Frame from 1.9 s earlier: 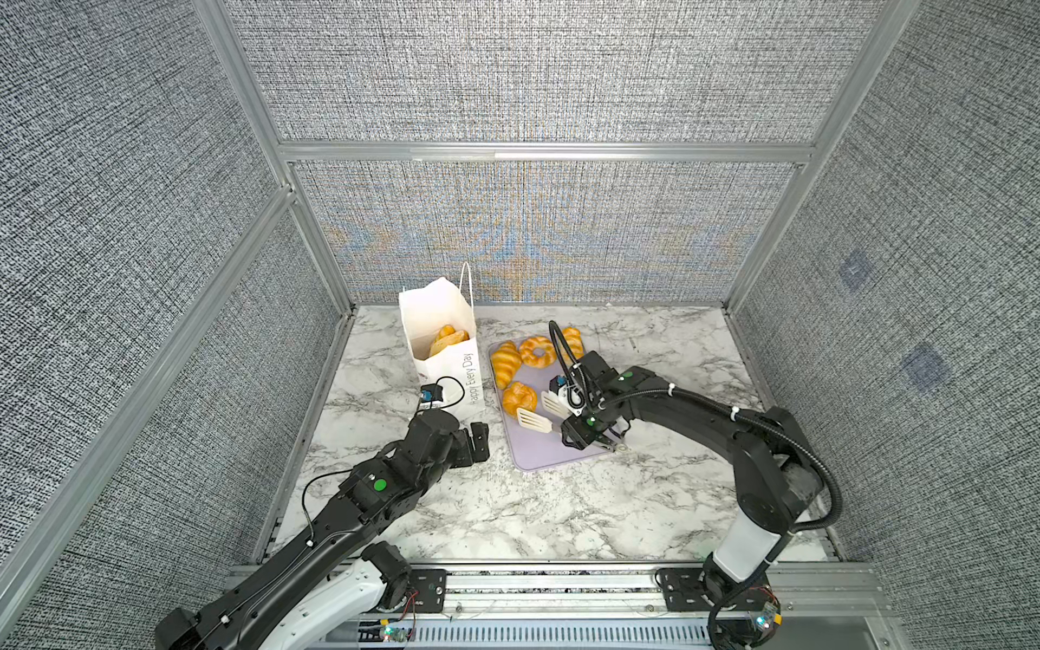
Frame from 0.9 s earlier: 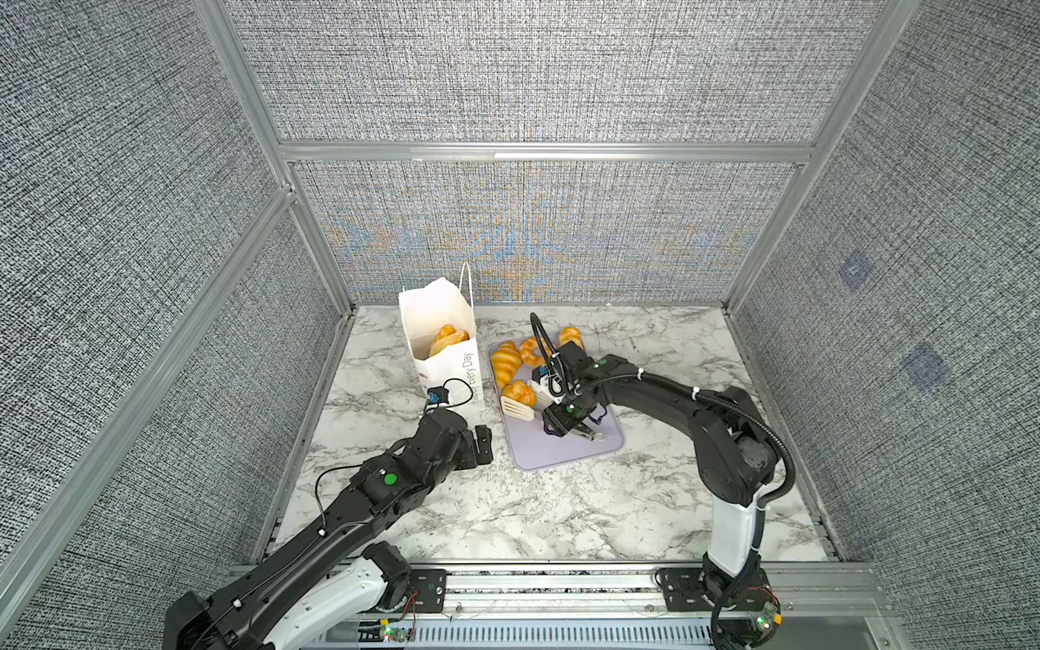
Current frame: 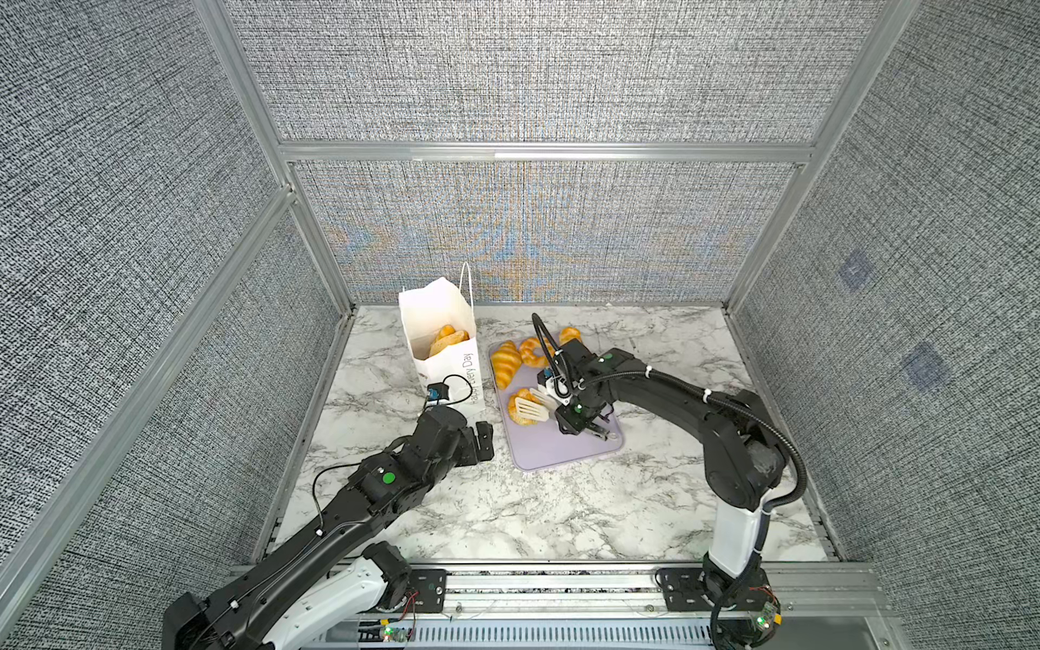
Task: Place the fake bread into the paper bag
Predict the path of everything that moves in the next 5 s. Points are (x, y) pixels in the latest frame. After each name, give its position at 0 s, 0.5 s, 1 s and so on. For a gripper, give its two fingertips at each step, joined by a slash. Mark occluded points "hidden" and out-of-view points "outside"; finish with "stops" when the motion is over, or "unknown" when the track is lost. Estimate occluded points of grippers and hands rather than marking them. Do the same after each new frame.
round knotted bun: (525, 406) (532, 395) (534, 375) (525, 354) (513, 333) (485, 320) (459, 310) (449, 310) hidden hidden hidden
tongs with white slotted tips: (561, 418) (573, 408) (574, 392) (567, 376) (559, 360) (537, 348) (513, 341) (500, 338) (501, 334) (517, 329) (578, 341)
robot's left gripper: (448, 434)/(491, 429) (450, 425)/(493, 421) (453, 411)/(498, 411) (453, 397)/(499, 400) (443, 389)/(491, 392) (418, 387)/(469, 386) (405, 394)/(458, 392) (403, 398)/(455, 395) (403, 395)/(455, 391) (419, 385)/(470, 382) (461, 378)/(509, 378)
robot's right gripper: (563, 431)/(572, 422) (568, 421)/(578, 414) (572, 407)/(583, 400) (569, 391)/(579, 384) (557, 376)/(567, 369) (534, 364)/(544, 356) (505, 357)/(514, 349) (492, 352)/(502, 343) (490, 351)/(507, 338) (504, 348)/(521, 332) (575, 351)/(598, 340)

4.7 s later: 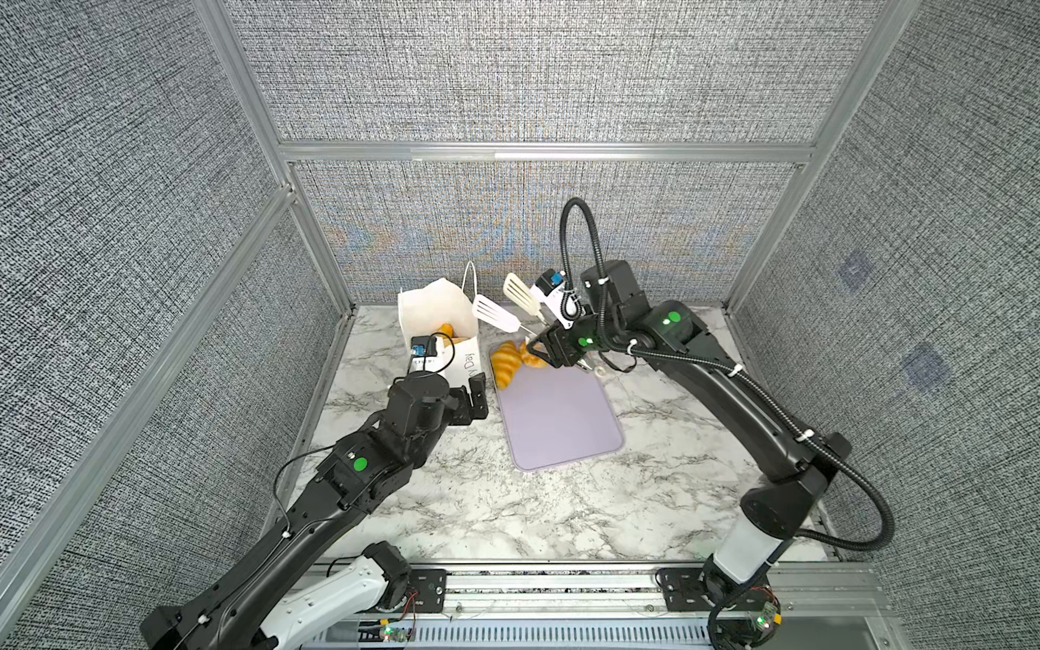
fake croissant: hidden (572, 346) (572, 345) (572, 344) (571, 353) (580, 375) stops
tongs with white slotted tips: (538, 328) (605, 349) (596, 362) (590, 366) (593, 376) (606, 401) (603, 401) (603, 399) stops
robot's left gripper: (434, 378)/(484, 376) (476, 380)/(522, 382) (514, 385)/(556, 392) (509, 386)/(551, 396) (501, 392)/(542, 405) (502, 398)/(542, 413) (511, 403)/(549, 419) (509, 404)/(548, 420) stops
robot's right gripper: (529, 347)/(548, 331) (593, 364)/(616, 357) (590, 381)/(611, 376) (585, 378)/(604, 374) (591, 387)/(600, 385) (604, 415)/(620, 410) (598, 414)/(617, 408) stops

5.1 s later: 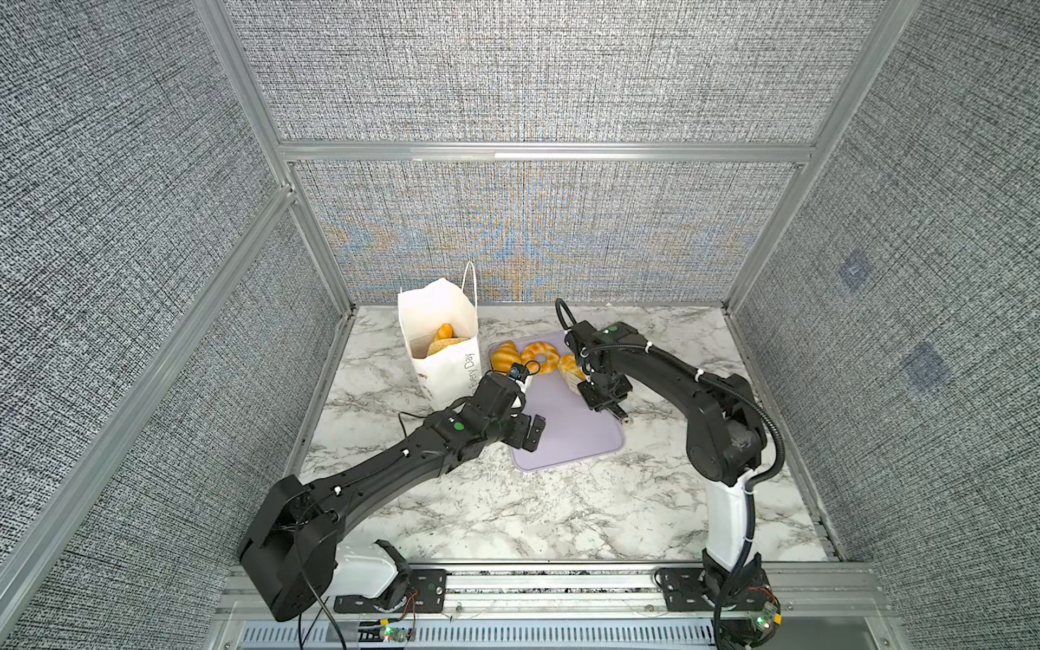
fake croissant: (574, 372) (574, 357) (549, 346) (530, 331) (489, 304) (451, 279) (443, 303) (440, 333) hidden hidden hidden
tongs with white slotted tips: (598, 395) (596, 383) (580, 377) (567, 369) (533, 350) (500, 334) (491, 339) (493, 341) (499, 340) (529, 339) (552, 339)
robot's left gripper: (505, 409)/(543, 425) (501, 406)/(540, 422) (492, 393)/(533, 409) (468, 366)/(514, 380) (436, 337)/(487, 348) (404, 338)/(457, 344) (391, 356)/(442, 357) (394, 359)/(443, 362) (406, 358)/(454, 363) (421, 352)/(466, 359) (443, 348)/(488, 355)
robot's right gripper: (600, 409)/(611, 403) (598, 397)/(610, 393) (579, 391)/(592, 386) (562, 382)/(574, 377) (532, 355)/(544, 349) (490, 345)/(502, 339) (481, 353)/(494, 347) (486, 357)/(505, 348) (491, 351)/(512, 341) (517, 355)/(539, 343) (541, 352)/(563, 340)

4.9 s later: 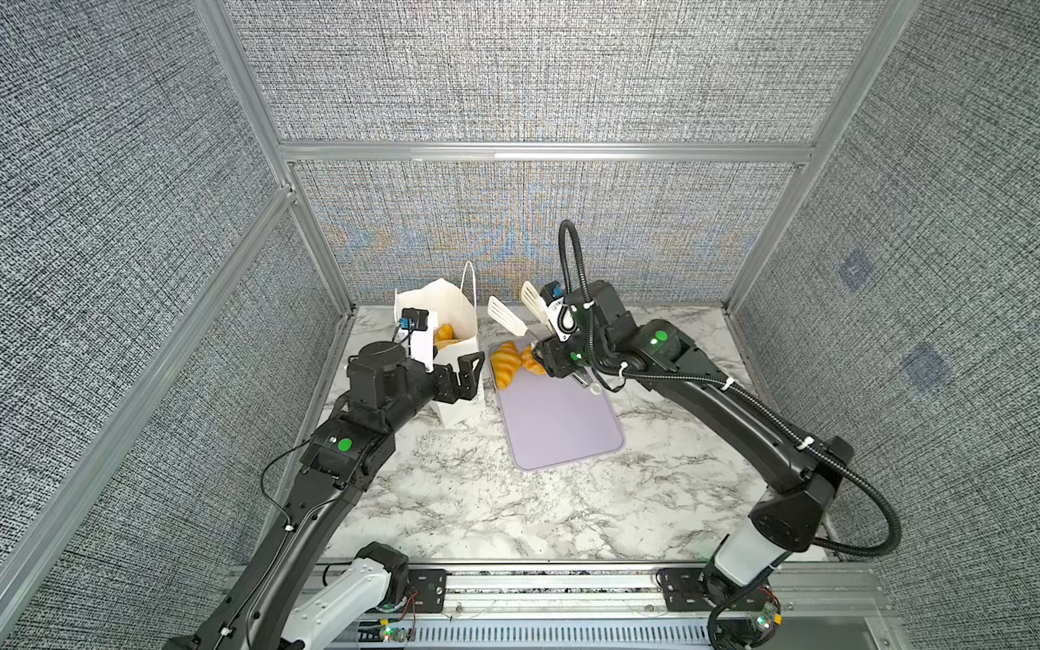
twisted ring bread: (540, 357) (540, 357) (541, 357) (542, 356) (544, 357) (556, 378) (561, 387) (560, 386) (558, 383) (555, 375) (552, 367)
tongs with white slotted tips: (544, 338) (582, 343) (579, 349) (577, 355) (577, 364) (592, 376) (598, 380) (595, 383) (593, 384) (592, 376) (592, 369)
robot's left gripper: (438, 349)/(483, 355) (466, 339)/(512, 344) (491, 341)/(537, 346) (505, 364)/(550, 367) (510, 370)/(553, 372) (515, 371)/(559, 374) (518, 370)/(562, 374) (518, 374)/(562, 379) (513, 378)/(557, 384) (507, 375)/(552, 381) (500, 367)/(546, 371)
robot's right gripper: (535, 352)/(557, 340) (575, 359)/(596, 349) (587, 370)/(605, 362) (577, 372)/(594, 365) (578, 377)/(589, 372) (596, 395)/(608, 388) (596, 393)/(611, 385) (595, 397)/(608, 389) (597, 399)/(606, 393) (596, 393)/(603, 389) (592, 383)/(599, 379)

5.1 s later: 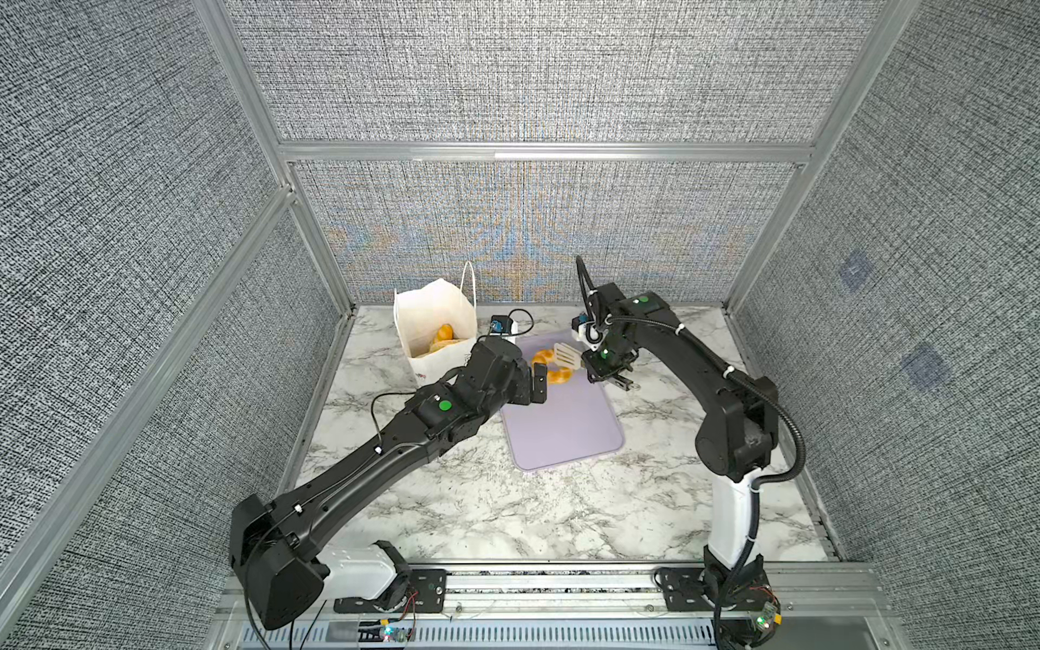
twisted ring bread: (551, 366) (539, 345) (528, 325) (506, 300) (469, 288) (444, 293) (440, 310) (445, 338) stops
tongs with white slotted tips: (591, 367) (584, 352) (577, 336) (560, 318) (527, 311) (501, 316) (494, 321) (502, 319) (540, 335) (563, 357) (539, 385)
robot's left gripper: (500, 366)/(545, 370) (497, 354)/(545, 359) (472, 337)/(523, 340) (443, 327)/(496, 326) (418, 337)/(471, 332) (400, 349)/(455, 339) (397, 354)/(451, 344) (408, 350)/(462, 342) (432, 353)/(483, 345) (452, 373)/(499, 364) (452, 392)/(497, 382)
robot's right gripper: (591, 380)/(598, 376) (588, 371)/(595, 367) (576, 354)/(583, 351) (554, 333)/(561, 330) (517, 325)/(523, 321) (493, 327)/(501, 323) (487, 334)/(501, 326) (490, 332)/(507, 320) (544, 338)/(563, 327) (553, 373)/(571, 365) (534, 399)/(551, 390)

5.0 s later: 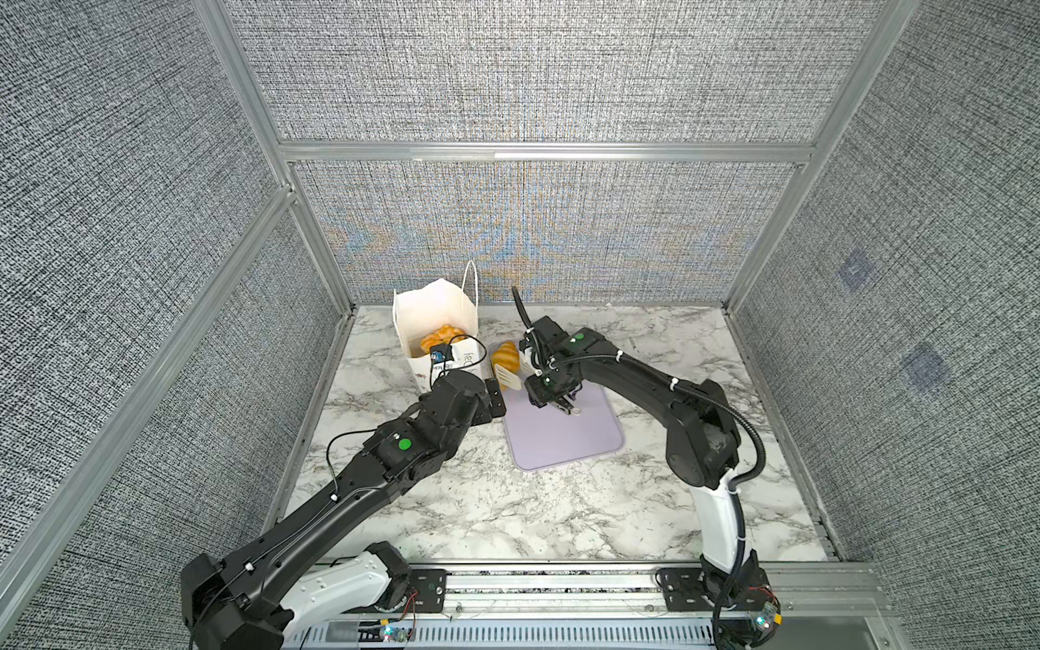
fake croissant: (505, 364) (506, 364) (507, 364) (525, 374) (532, 378) stops
tongs with white slotted tips: (538, 387) (533, 388) (541, 393) (564, 399) (570, 397) (560, 395) (556, 394) (555, 393) (551, 392) (551, 393) (559, 388)
robot's right gripper: (533, 400)/(550, 391) (526, 402)/(543, 394) (539, 404)/(549, 398) (570, 415)/(579, 406) (572, 409)/(586, 399) (558, 410)/(575, 402) (557, 409)/(574, 400) (555, 408)/(573, 398) (549, 405)/(567, 396) (556, 404)/(566, 397) (560, 400)/(569, 395)

